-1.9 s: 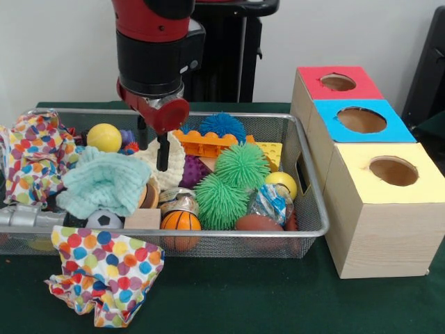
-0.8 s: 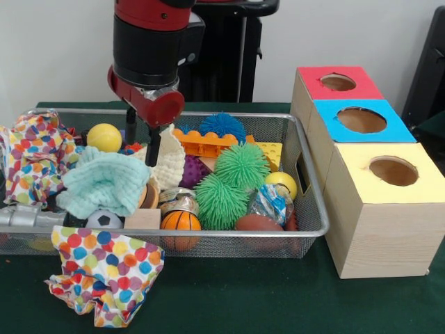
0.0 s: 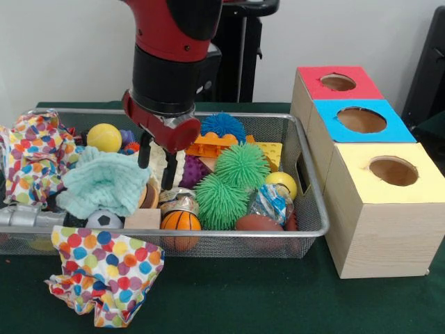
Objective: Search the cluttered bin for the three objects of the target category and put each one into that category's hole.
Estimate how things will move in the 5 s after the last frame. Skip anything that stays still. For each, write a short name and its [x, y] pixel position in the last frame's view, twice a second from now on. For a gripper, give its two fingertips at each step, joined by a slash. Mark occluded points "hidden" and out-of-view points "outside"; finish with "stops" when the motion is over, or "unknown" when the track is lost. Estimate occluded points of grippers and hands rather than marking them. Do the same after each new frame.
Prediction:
cream cloth: [161, 164] [160, 165] [159, 168] [158, 171] [155, 179] hidden hidden [169, 163] [198, 157] [241, 155] [245, 156]
mint green cloth: [104, 182] [104, 182] [104, 181] [103, 180] [105, 178] [99, 176] [102, 175] [114, 175] [112, 180] stops
crushed silver can: [179, 202] [179, 204] [179, 203] [179, 202] [180, 201] [176, 201] [178, 202] [195, 199] [235, 202] [236, 211] [236, 211]
gripper: [158, 184]/[140, 168] [170, 192]/[151, 177] [163, 188]/[145, 172] [154, 190]/[138, 173] [152, 203]/[137, 187] [136, 204]/[135, 202] [147, 200]/[147, 200] [194, 178]/[194, 178] [246, 156]/[246, 156] [296, 140]/[296, 140] [308, 127]/[308, 127]

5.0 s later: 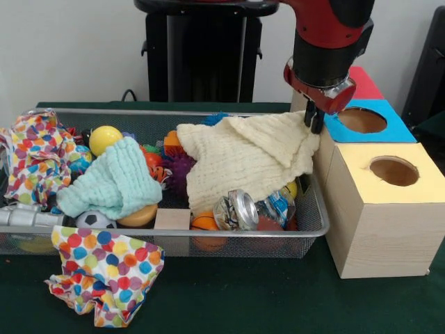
cream cloth: [245, 156] [244, 154] [236, 159] [227, 162] stops
gripper: [308, 127]/[308, 127] [304, 123]/[304, 123] [266, 128]/[266, 128] [242, 141]/[240, 138] [245, 152]/[231, 136] [257, 129]/[243, 112] [261, 95]/[246, 76] [221, 126]/[205, 107] [180, 181]/[163, 162] [171, 190]/[155, 171] [171, 188]/[156, 169]

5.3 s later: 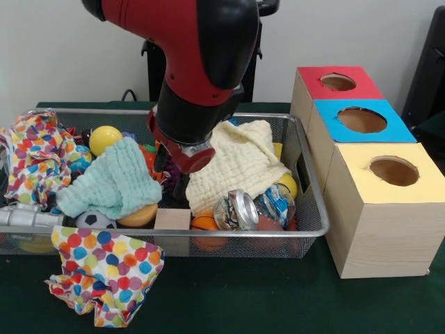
plush tiger: [156, 175] [156, 177] [156, 177] [155, 176] hidden hidden hidden hidden [153, 178] [152, 178] [162, 167]
mint green cloth: [112, 182] [112, 182] [113, 183] [113, 183] [113, 183] [112, 184] [111, 184] [111, 187] [110, 192] [109, 195] [110, 197]
gripper: [170, 190]/[155, 171] [167, 196]/[153, 177] [161, 190]/[148, 172] [152, 182]/[140, 163] [150, 184]/[138, 165] [142, 195]/[130, 176] [137, 187]/[136, 186] [141, 183]/[140, 182] [151, 180]/[150, 180] [138, 182]/[137, 181] [153, 174]/[152, 173]

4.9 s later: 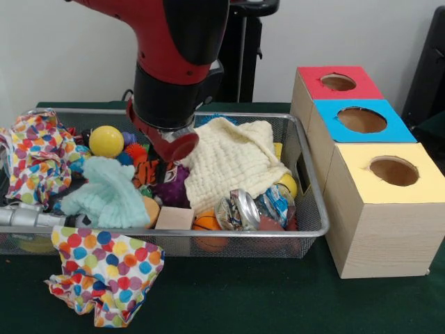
plush tiger: [154, 173] [195, 141] [243, 86] [272, 78] [284, 97] [297, 88] [315, 68] [329, 65] [335, 74] [337, 82] [337, 82]
mint green cloth: [108, 197] [116, 197] stops
gripper: [149, 175]/[148, 174] [190, 147]/[189, 146] [239, 88]/[238, 88] [269, 72]/[269, 71] [279, 101]/[278, 101] [296, 91]/[295, 90] [315, 65]/[314, 64] [327, 64]/[327, 64] [332, 76]/[331, 76] [334, 83]/[334, 83] [335, 83]/[334, 83]

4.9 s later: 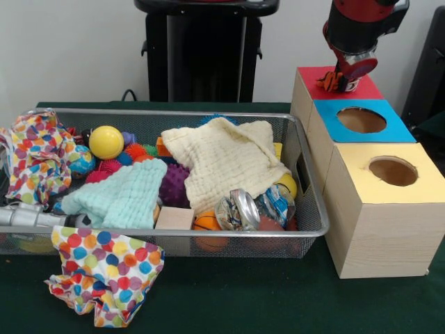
gripper: [335, 83]/[334, 83] [335, 83]/[334, 83] [340, 90]/[331, 72] [343, 89]/[334, 71] [353, 55]/[344, 36] [360, 35]/[351, 16] [354, 25]/[354, 25] [343, 31]/[343, 31] [331, 66]/[331, 66] [334, 71]/[334, 71] [335, 73]/[335, 73]

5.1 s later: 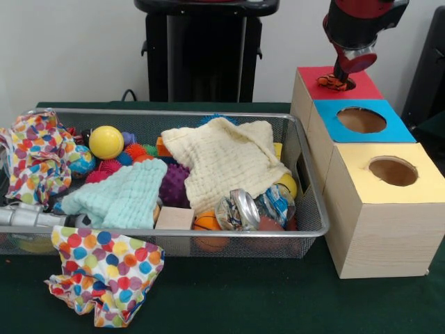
gripper: [334, 76]/[334, 76] [335, 86]/[335, 86] [339, 61]/[339, 61] [330, 60]/[330, 60] [318, 68]/[318, 68] [320, 48]/[320, 48] [314, 60]/[314, 60] [319, 88]/[319, 88] [323, 90]/[323, 90] stops

